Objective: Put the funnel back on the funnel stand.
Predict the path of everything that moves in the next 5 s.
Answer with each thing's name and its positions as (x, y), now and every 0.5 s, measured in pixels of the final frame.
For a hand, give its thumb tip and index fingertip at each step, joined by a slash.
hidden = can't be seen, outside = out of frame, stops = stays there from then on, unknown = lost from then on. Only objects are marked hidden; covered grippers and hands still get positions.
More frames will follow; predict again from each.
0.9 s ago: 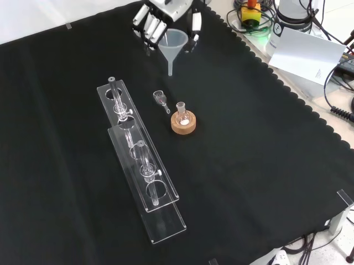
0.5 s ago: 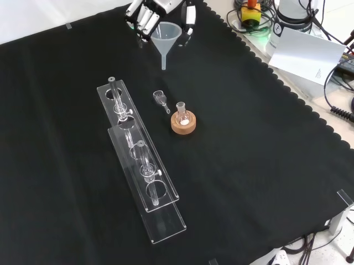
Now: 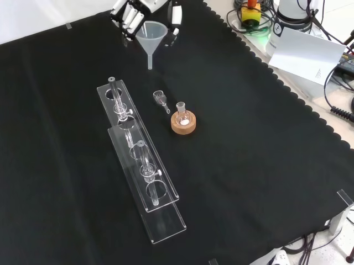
translucent plastic funnel: (150, 39) (136, 41) (122, 44) (114, 49) (116, 54) (116, 59) (115, 65) (114, 69) (113, 72) (112, 76) (111, 80)
five-fingered robot hand: (167, 45)/(126, 44) (152, 47)/(111, 47) (139, 50)/(96, 50) (131, 55)/(89, 55) (133, 60)/(91, 61) (133, 65)/(91, 67) (131, 70)/(90, 73) (130, 74)/(88, 77) (129, 77)/(87, 81) (128, 81)/(86, 84) (132, 72)/(88, 74)

